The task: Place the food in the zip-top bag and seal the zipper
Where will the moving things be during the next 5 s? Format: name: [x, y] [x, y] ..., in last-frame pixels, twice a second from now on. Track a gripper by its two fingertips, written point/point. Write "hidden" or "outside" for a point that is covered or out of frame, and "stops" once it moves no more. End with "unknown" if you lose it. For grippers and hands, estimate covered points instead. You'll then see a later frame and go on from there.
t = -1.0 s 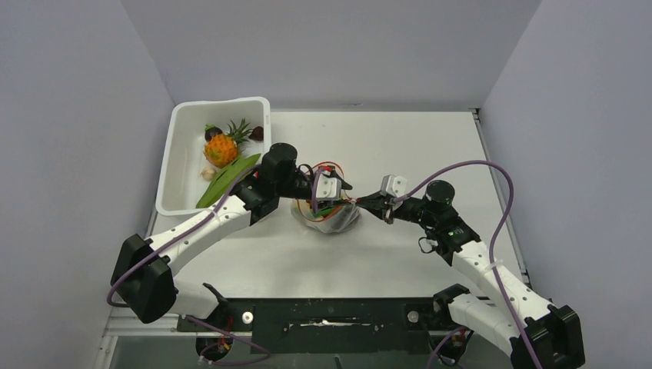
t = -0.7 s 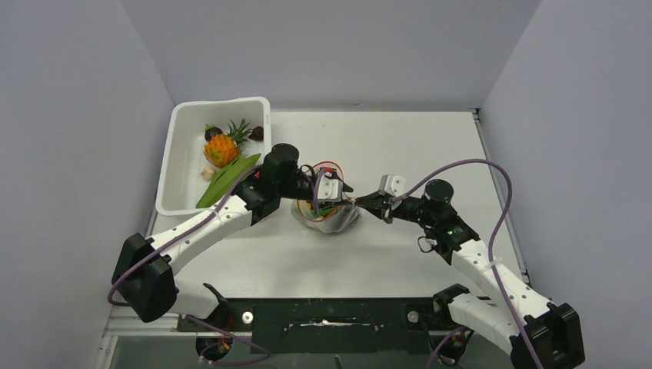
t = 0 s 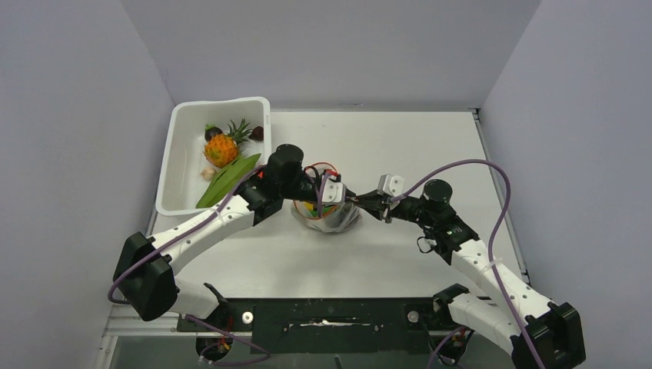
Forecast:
clear zip-top bag with red zipper and toy food: [326, 203] [326, 205] [325, 208] [325, 211] [328, 213] [332, 215] [339, 213] [346, 209] [354, 209] [361, 210] [372, 210]
robot's left gripper: [356, 196]/[355, 200] [356, 197]/[355, 201] [354, 197]/[354, 201] [346, 192]/[345, 196] [336, 188]/[336, 192] [331, 191]/[331, 195] [325, 191]/[325, 195] [319, 190]/[320, 194] [315, 191]/[315, 196] [315, 195]/[315, 199] [303, 177]/[312, 203]
robot's right gripper: [354, 202]/[355, 197] [352, 201]/[353, 198] [354, 201]/[355, 198] [362, 195]/[363, 193] [369, 189]/[370, 187] [379, 186]/[380, 184] [390, 184]/[392, 183] [398, 183]/[400, 182] [406, 182]/[408, 182] [407, 187]/[409, 186] [416, 191]/[418, 190]

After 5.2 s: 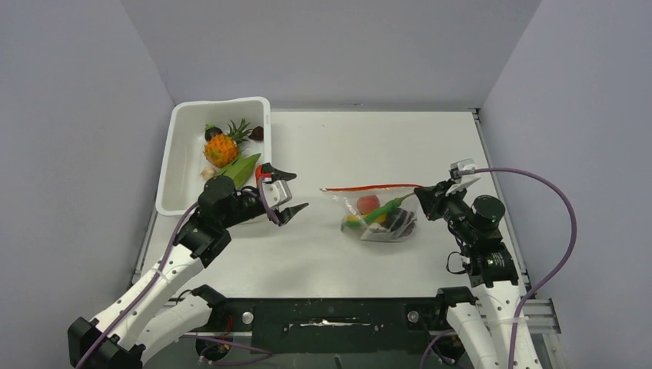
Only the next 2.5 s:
clear zip-top bag with red zipper and toy food: [377, 210] [379, 201] [387, 188] [394, 179] stops
robot's left gripper: [297, 175]/[308, 201] [281, 172]/[301, 190] [270, 171]/[294, 183] [255, 167]/[283, 173] [256, 166]/[283, 170] [255, 160]/[283, 164]
robot's right gripper: [416, 188]/[418, 187] [421, 174]/[423, 174] [444, 171]/[447, 172] [435, 158]/[455, 165] [417, 162]/[448, 166] [422, 165]/[453, 168]

